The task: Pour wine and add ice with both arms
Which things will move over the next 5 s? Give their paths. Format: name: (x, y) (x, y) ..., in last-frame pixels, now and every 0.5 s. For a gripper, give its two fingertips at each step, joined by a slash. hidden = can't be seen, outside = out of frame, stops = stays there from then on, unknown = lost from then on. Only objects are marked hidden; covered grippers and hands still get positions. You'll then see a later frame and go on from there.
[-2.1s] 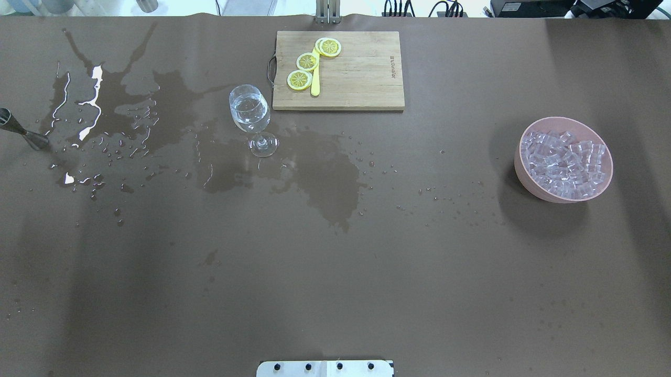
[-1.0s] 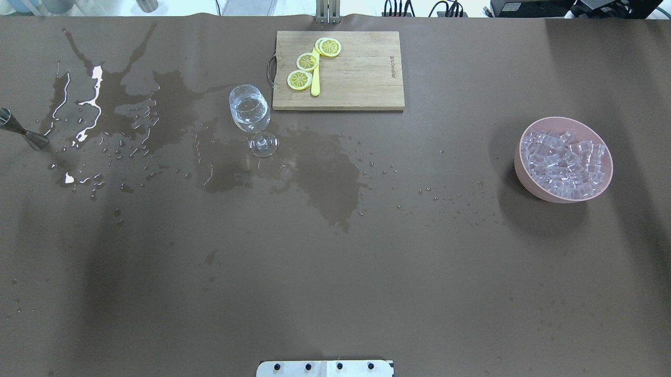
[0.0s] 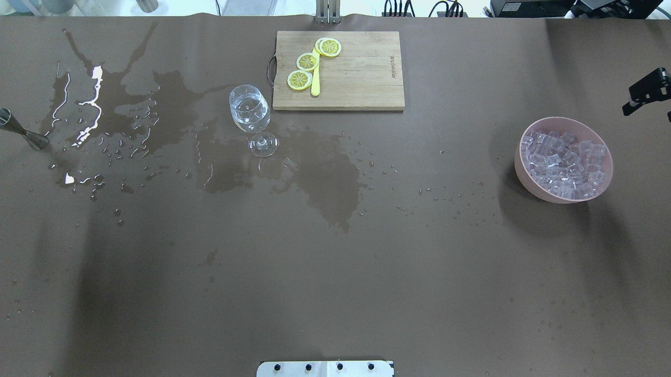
clear ice cube: (553, 161) (553, 161) (553, 161) (553, 162) (555, 163) (555, 164) (555, 160) (565, 148) (575, 135) (585, 122) (598, 106)
robot's left gripper: outside outside outside/(3, 122) outside/(14, 134) outside/(25, 139) (0, 147)/(39, 147) outside/(35, 145) outside/(36, 129) outside/(34, 122) stops
robot's right gripper: (624, 115)/(665, 121) (575, 124)/(610, 128) (547, 139)/(577, 141) (536, 154)/(564, 154) (546, 167)/(570, 166) (547, 167)/(566, 167) (546, 166)/(557, 166) (545, 165)/(555, 164) (562, 143)/(572, 143) (578, 123)/(589, 124) (594, 107)/(605, 108)

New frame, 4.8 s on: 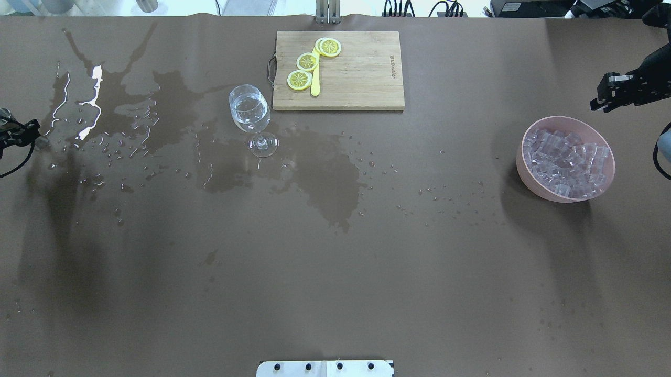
steel jigger: (22, 130) (22, 130) (22, 129) (20, 119) (25, 105) (29, 91) (33, 76) (36, 61) (80, 66) (133, 76) (186, 86)
clear ice cube: (596, 108) (604, 103) (605, 100) (595, 78) (588, 64) (582, 53) (578, 48) (574, 43) (539, 40) (496, 38) (452, 36)
robot's left gripper: outside/(31, 122) outside/(30, 124) (8, 124)/(27, 123) (17, 118)/(27, 117) (28, 105)/(37, 105) (23, 81)/(33, 82) outside/(8, 59) (55, 54)/(66, 55) (136, 58)/(148, 61) (158, 80)/(169, 84) (175, 84)/(186, 89)
robot's right gripper: (590, 110)/(600, 111) (599, 104)/(610, 106) (596, 98)/(607, 100) (588, 80)/(599, 82) (584, 66)/(596, 67) (566, 54)/(578, 54) (568, 51)/(579, 51) (562, 42)/(574, 41) (523, 33)/(535, 32) (473, 41)/(486, 40) (434, 41)/(448, 41)

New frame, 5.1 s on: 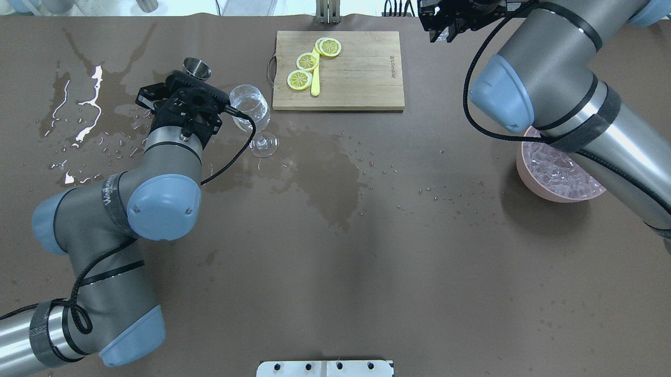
clear ice cube: (442, 36) (420, 43) (399, 56) (370, 68) (343, 71) (336, 77) stops
robot's left gripper: (177, 83)/(188, 88) (189, 82)/(199, 88) (195, 80)/(205, 85) (190, 77)/(200, 83) (189, 78)/(198, 84) (190, 78)/(199, 85) (196, 81)/(204, 88) (193, 85)/(201, 92) stops
robot's right gripper: (430, 41)/(443, 41) (408, 48)/(421, 49) (381, 66)/(394, 67) (357, 75)/(370, 76) (332, 74)/(345, 75) (325, 83)/(337, 85) stops

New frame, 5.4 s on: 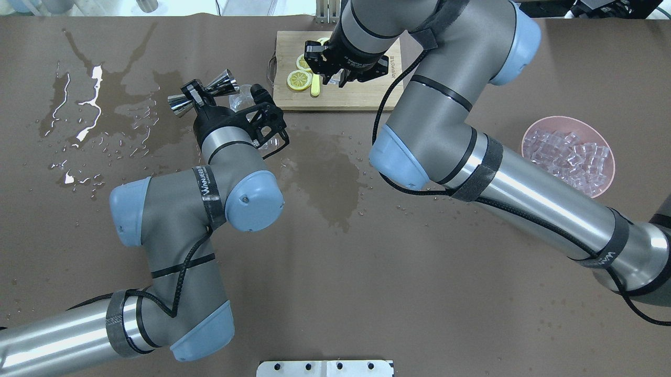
steel jigger: (202, 93) (198, 81) (181, 68) (142, 58) (61, 44) hidden hidden hidden hidden (0, 126) (1, 127)
clear ice cube: (334, 80) (347, 85) (350, 83) (344, 78) (311, 74) (275, 81) (251, 104) (248, 108) stops
robot's left gripper: (192, 81)/(197, 90) (189, 71)/(195, 80) (173, 61)/(182, 69) (125, 47)/(136, 54) (38, 20)/(50, 25) outside outside outside outside outside outside
robot's right gripper: (328, 84)/(340, 86) (338, 88)/(350, 90) (341, 88)/(353, 90) (341, 83)/(353, 85) (307, 73)/(319, 76) (266, 83)/(278, 85) (234, 104)/(246, 107) (229, 107)/(241, 109) (235, 98)/(247, 99) (235, 93)/(254, 95) (226, 71)/(271, 80)

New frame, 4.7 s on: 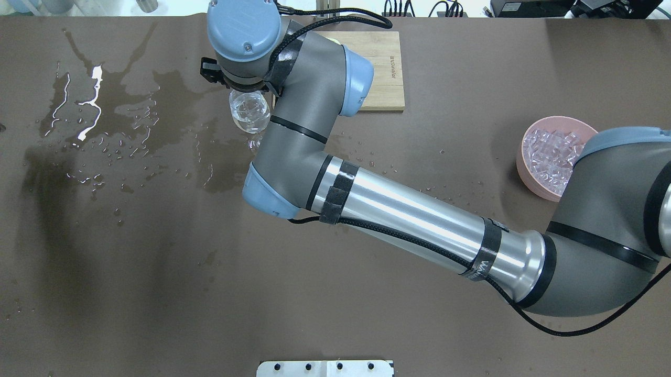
steel jigger: (0, 126) (1, 128) (1, 123) (2, 123) (1, 125) (0, 128) (1, 129) (5, 134) (9, 136) (12, 139) (14, 141)
robot's left gripper: outside outside/(6, 114) (1, 108)/(10, 108) outside/(2, 101) (1, 114)/(10, 113) outside/(3, 114) outside/(1, 115) (1, 123)/(10, 123) (6, 126)/(15, 126) (8, 129)/(20, 128) outside/(28, 131)
robot's right gripper: (231, 87)/(259, 92) (242, 57)/(288, 66) (363, 28)/(404, 32) (471, 1)/(512, 3) outside (651, 12)/outside outside outside outside outside outside

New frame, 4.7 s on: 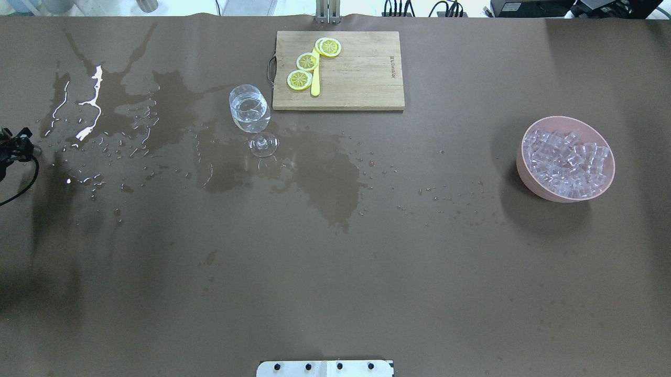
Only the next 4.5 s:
robot's left gripper: (5, 129)/(23, 129) outside/(27, 134) outside/(18, 143) outside/(5, 150) outside outside outside outside outside outside
robot's right gripper: outside outside outside outside outside outside (670, 121)/outside outside stops

